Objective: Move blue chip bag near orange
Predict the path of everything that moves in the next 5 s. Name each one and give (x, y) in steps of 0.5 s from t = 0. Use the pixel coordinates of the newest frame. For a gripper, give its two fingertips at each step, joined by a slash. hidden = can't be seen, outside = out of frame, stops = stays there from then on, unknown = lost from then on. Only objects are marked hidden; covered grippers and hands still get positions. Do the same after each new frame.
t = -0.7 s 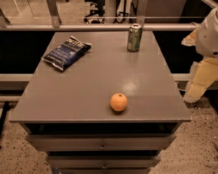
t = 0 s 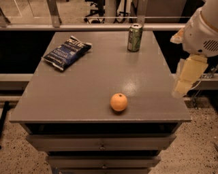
blue chip bag: (67, 53) (67, 53) (67, 53) (67, 53) (67, 53) (67, 53) (67, 53) (67, 53) (66, 53) (68, 52) (76, 51)
robot gripper: (177, 95)/(171, 40) (130, 79)/(128, 31) (116, 74)/(115, 28) (109, 69)/(114, 25) (92, 60)/(102, 23) (73, 52)/(88, 24) (62, 52)/(80, 29) (59, 54)/(75, 34) (61, 55)/(72, 41) (66, 53)/(73, 44) (75, 51)/(81, 43)

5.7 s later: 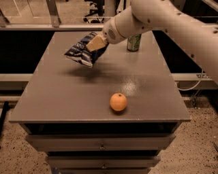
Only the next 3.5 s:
blue chip bag: (88, 50) (97, 59) (107, 68) (114, 75) (114, 77) (115, 79) stops
robot gripper: (88, 49)/(93, 41) (97, 57)/(102, 49) (106, 66)/(111, 58) (113, 73)/(118, 64) (112, 76)/(118, 66) (111, 80)/(119, 67) (110, 82)/(123, 65) (112, 83)/(129, 62)

